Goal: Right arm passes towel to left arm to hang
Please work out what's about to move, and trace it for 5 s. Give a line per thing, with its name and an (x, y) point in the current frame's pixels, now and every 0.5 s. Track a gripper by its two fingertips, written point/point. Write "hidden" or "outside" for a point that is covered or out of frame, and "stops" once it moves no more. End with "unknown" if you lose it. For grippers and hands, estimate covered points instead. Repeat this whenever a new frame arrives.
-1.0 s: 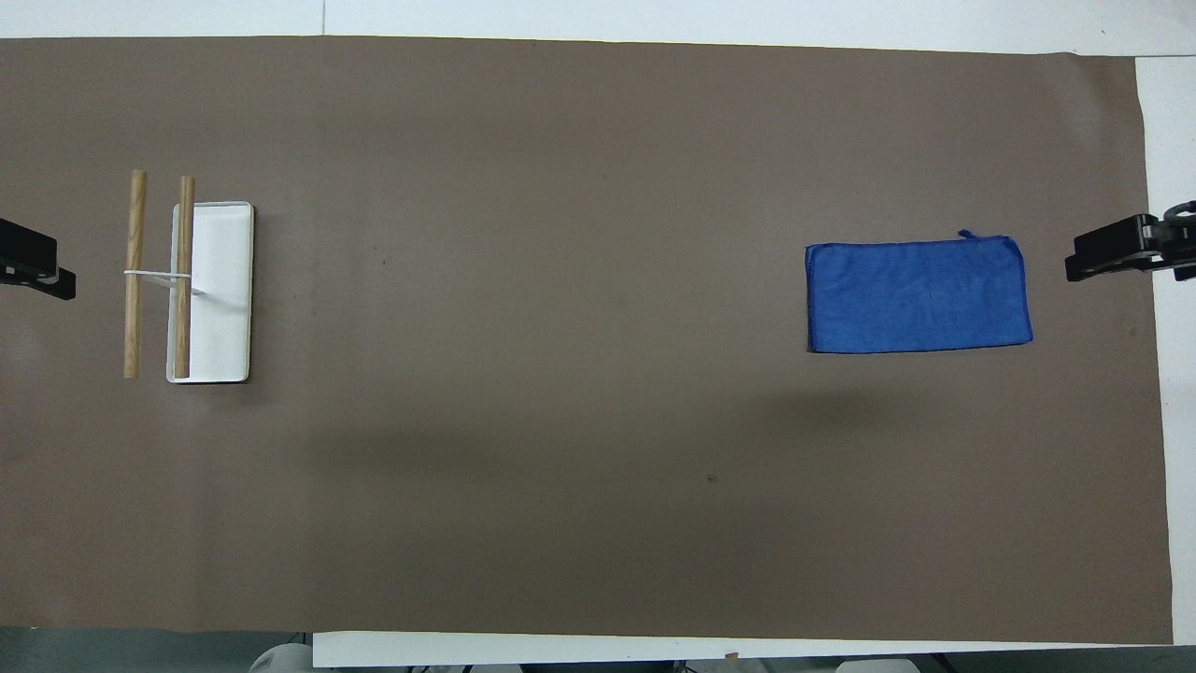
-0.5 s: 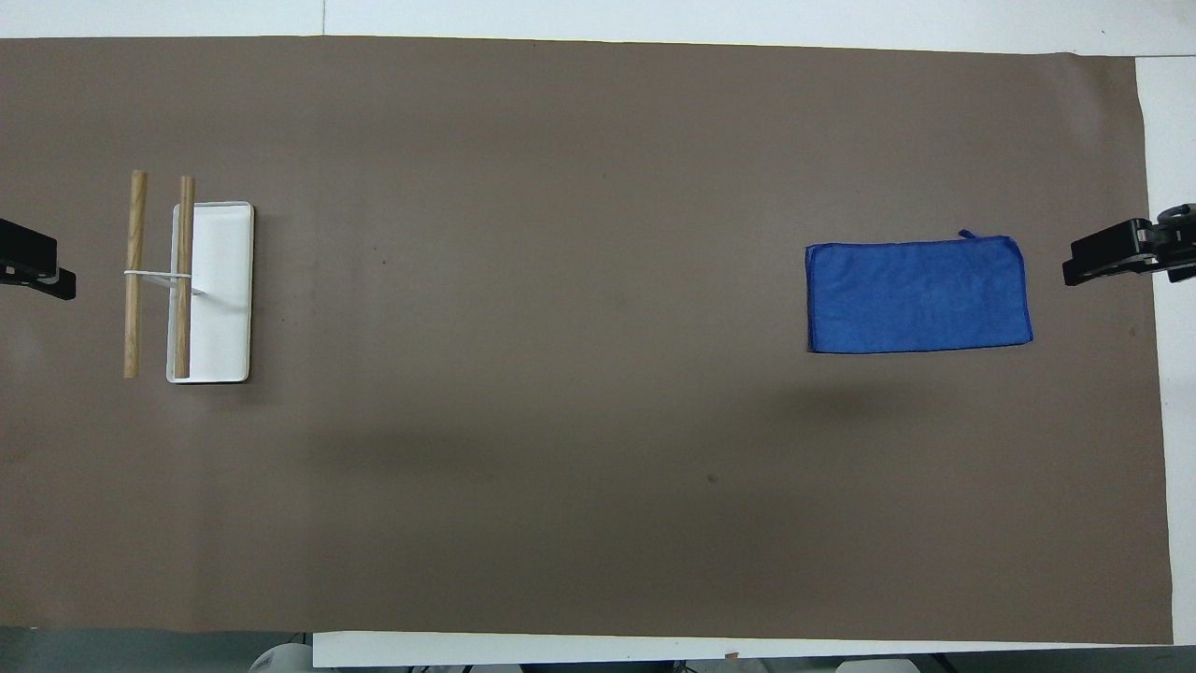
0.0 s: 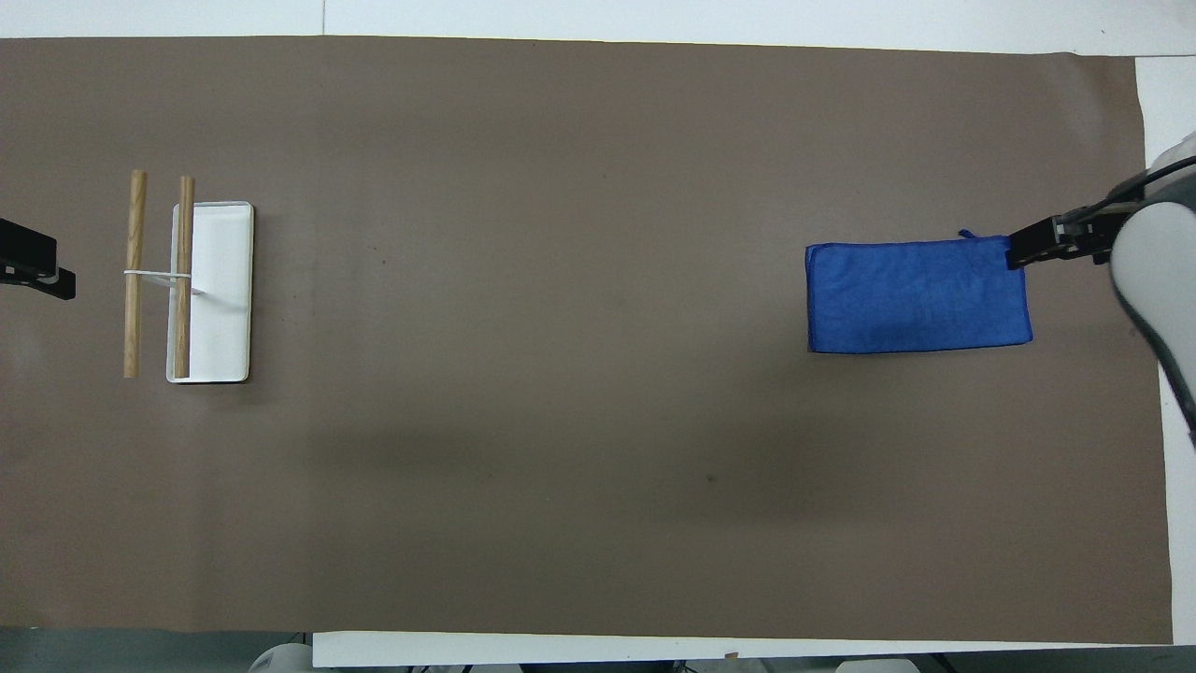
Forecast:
blue towel: (918, 295) (918, 295) (918, 295) (918, 295) (919, 297) (897, 307) (774, 335) (570, 326) (440, 332) (410, 340) (411, 340)
robot's left gripper: (60, 286)/outside (60, 286)/outside (60, 286)/outside (60, 286)/outside (60, 286)/outside (60, 287)/outside (78, 269)/outside (233, 256)/(200, 349) (326, 294)/(335, 386) (374, 328)/(383, 415) (374, 321)/(387, 367)
robot's right gripper: (1106, 255)/(1023, 260) (999, 285)/(934, 295) (994, 285)/(933, 296) (988, 289)/(929, 299) (963, 291)/(949, 293) (955, 305)/(951, 306) (791, 329)/(786, 327) (573, 292)/(569, 287) (458, 305)/(455, 299) (440, 313)/(438, 307) (440, 313)/(438, 307)

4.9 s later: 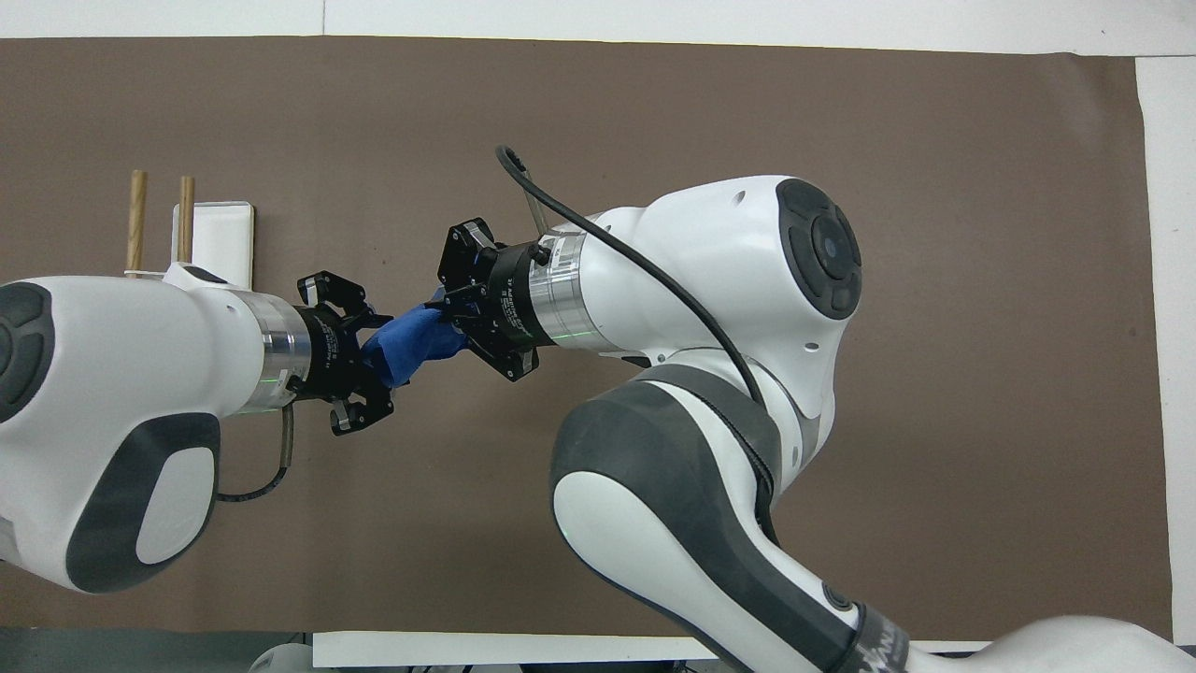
blue towel: (411, 340) (409, 340) (394, 345) (345, 333) (234, 288) (154, 254) (148, 255) (155, 265) (159, 271) (173, 273) (181, 273)
robot's left gripper: (379, 320)/(394, 379) (372, 338)/(373, 340) (372, 335)/(372, 337) (302, 299)/(302, 301) (146, 258)/(146, 260) (63, 182)/(63, 184) (47, 209)/(47, 210) (56, 247)/(56, 250) (43, 251)/(43, 254) outside outside
robot's right gripper: (440, 313)/(438, 307) (440, 314)/(438, 308) (445, 324)/(435, 302) (550, 336)/(493, 265) (853, 285)/(769, 269) (1149, 239)/(1057, 244) outside/(1099, 270) (1191, 260)/(1093, 269) (1193, 260)/(1094, 269) outside/(1103, 280) outside/(1103, 281)

